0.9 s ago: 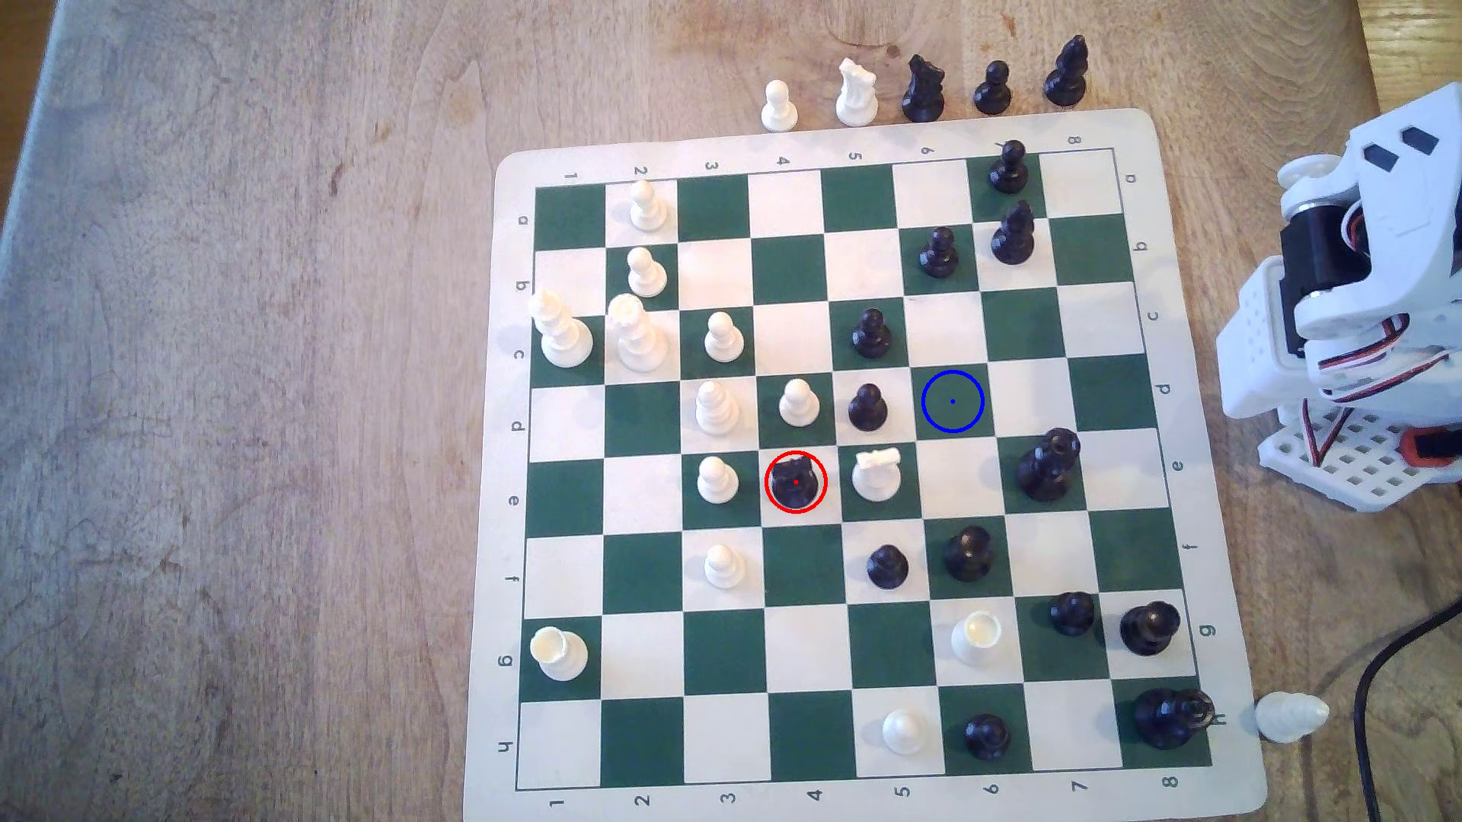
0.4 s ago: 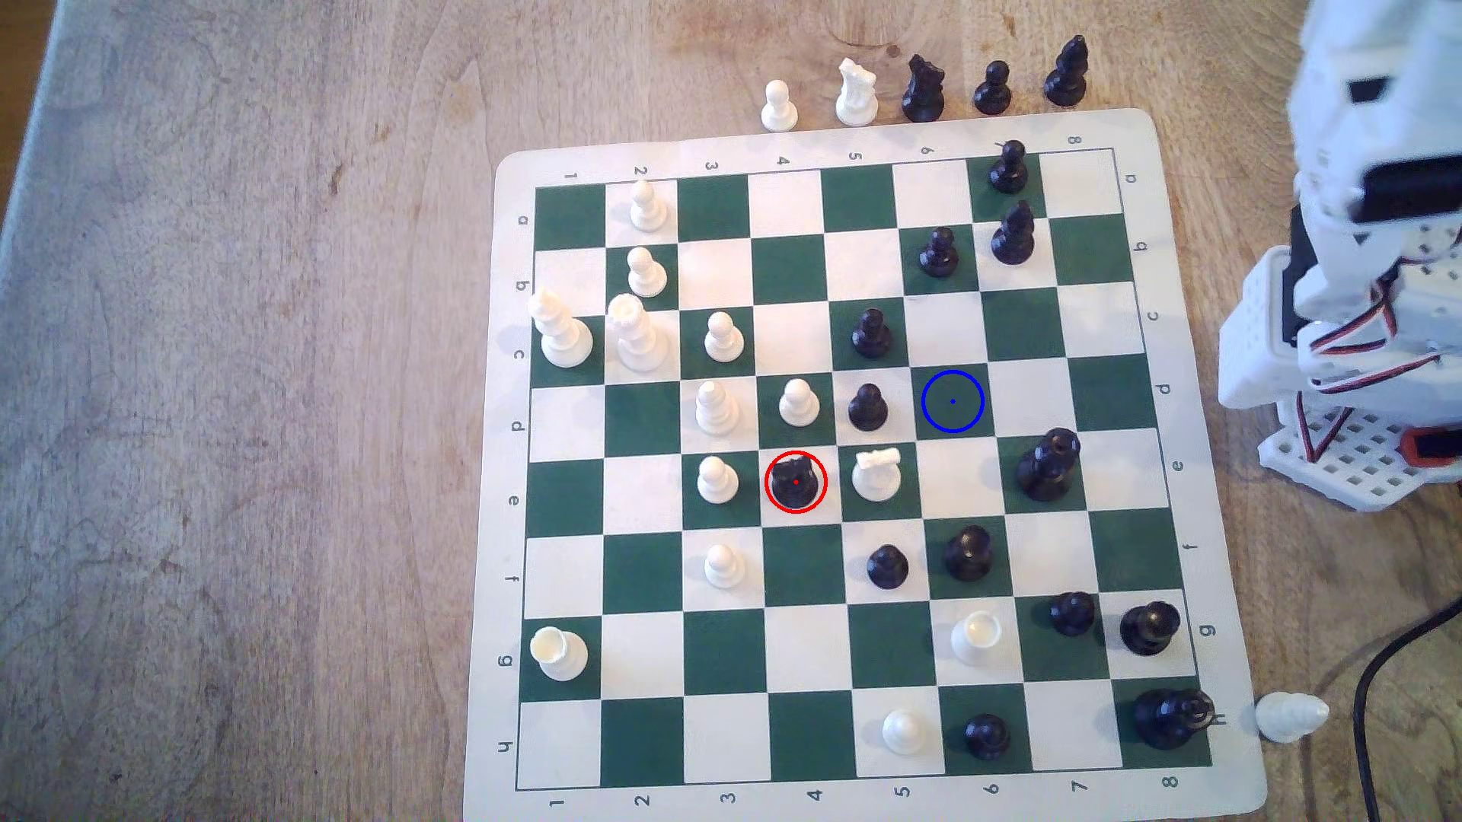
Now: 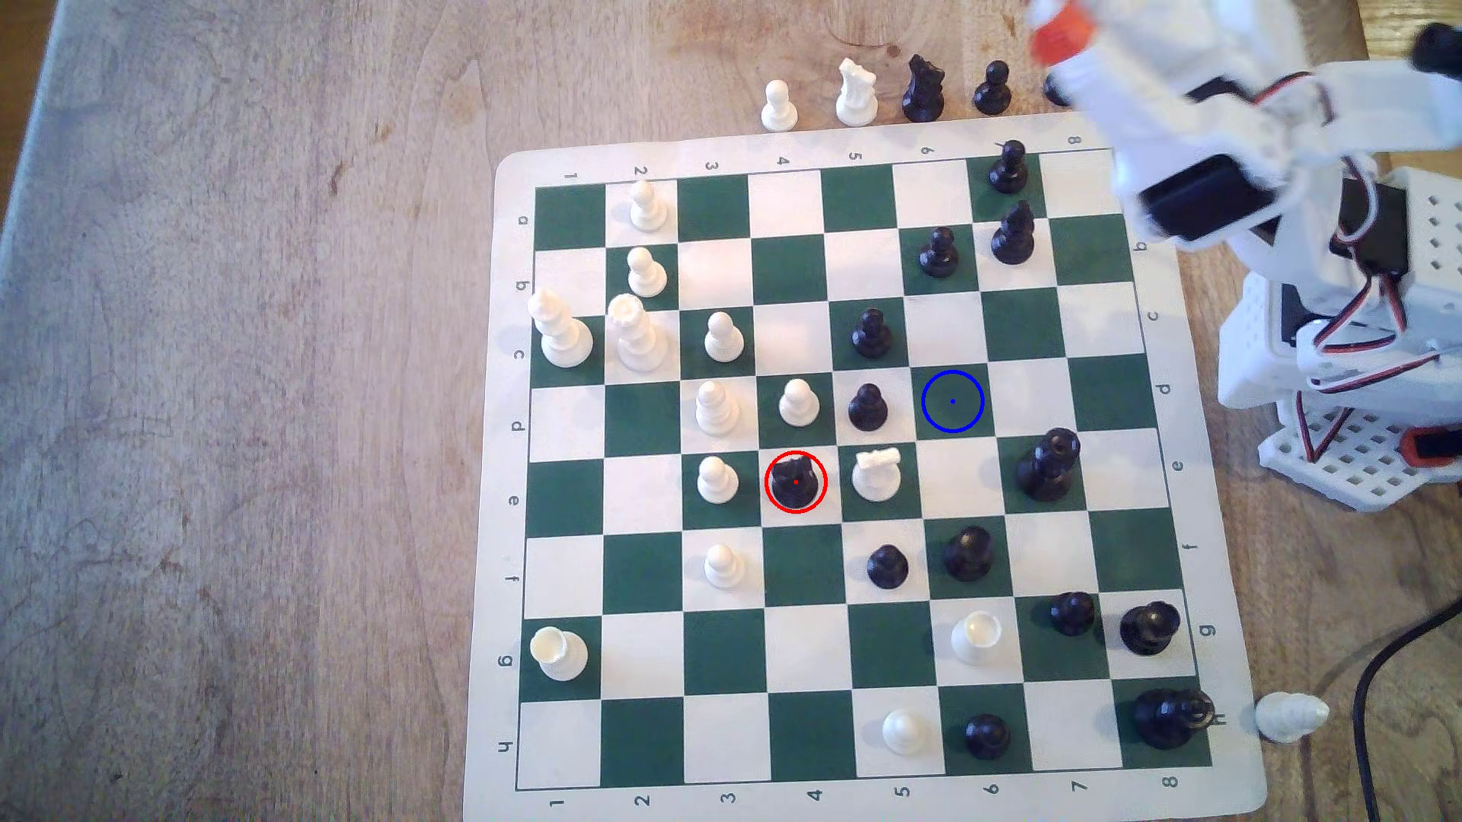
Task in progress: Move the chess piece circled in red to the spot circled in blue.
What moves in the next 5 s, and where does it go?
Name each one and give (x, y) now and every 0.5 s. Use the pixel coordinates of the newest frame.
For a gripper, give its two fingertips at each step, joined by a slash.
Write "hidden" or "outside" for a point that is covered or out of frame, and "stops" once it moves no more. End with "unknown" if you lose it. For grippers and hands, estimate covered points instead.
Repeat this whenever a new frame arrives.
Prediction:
black chess knight: (795, 479) (795, 479) (795, 479) (795, 479) (795, 479) (795, 479) (795, 479) (795, 479) (819, 476) (889, 451) (962, 397)
gripper: outside (911, 289)/(911, 289) (896, 396)/(900, 410) (827, 420)/(834, 450) (794, 439)/(804, 471) (779, 443)/(787, 470) (767, 463)/(776, 490) (778, 479)/(780, 486) (799, 466)/(801, 472) (874, 434)/(876, 441) (958, 394)/(960, 401)

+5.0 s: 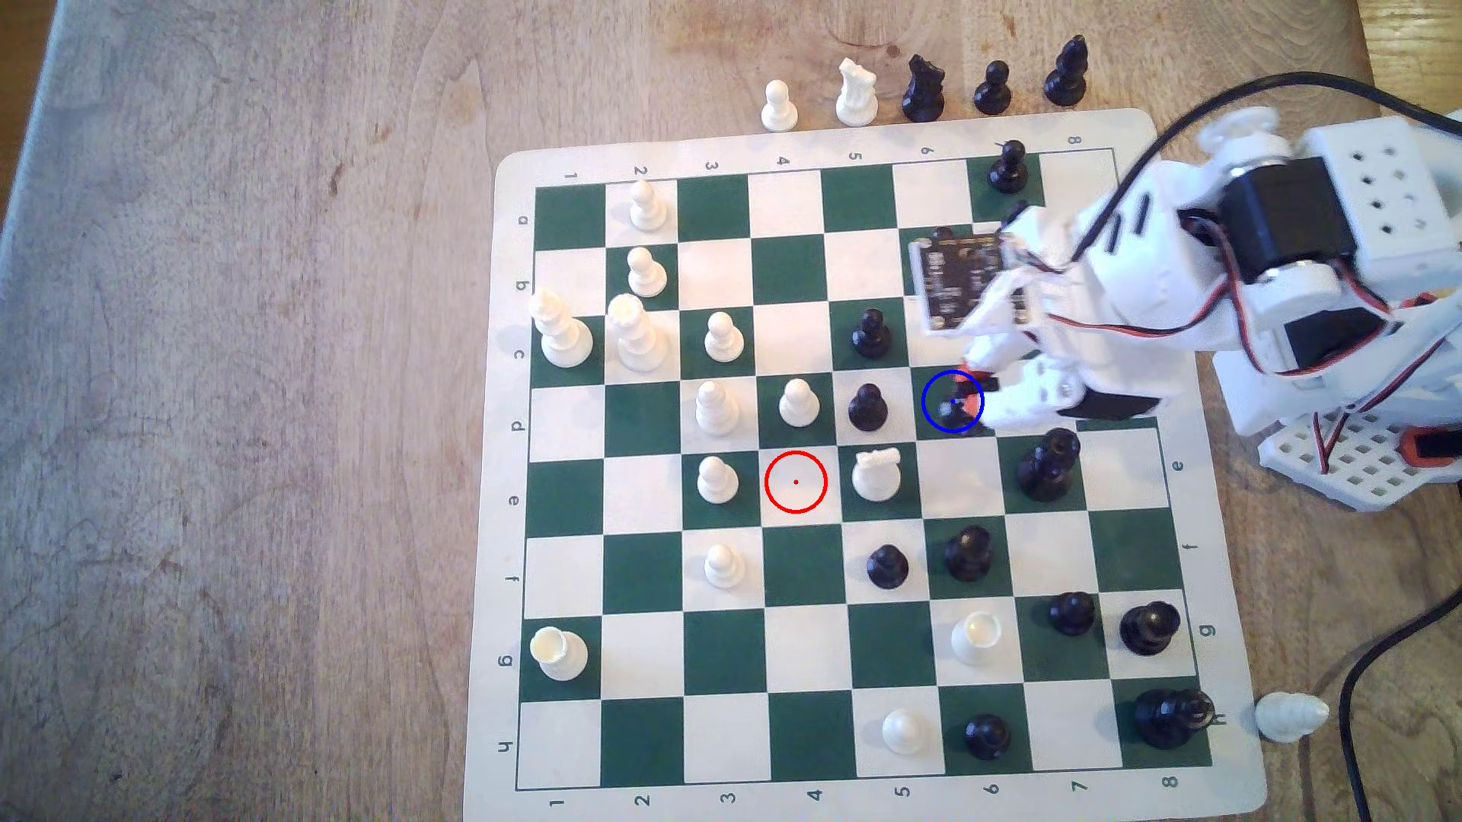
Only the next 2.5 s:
gripper: (958, 394)/(960, 401) (955, 382)/(956, 389) (934, 382)/(935, 389) (934, 383)/(935, 390) (933, 387)/(937, 404) (938, 385)/(950, 439)

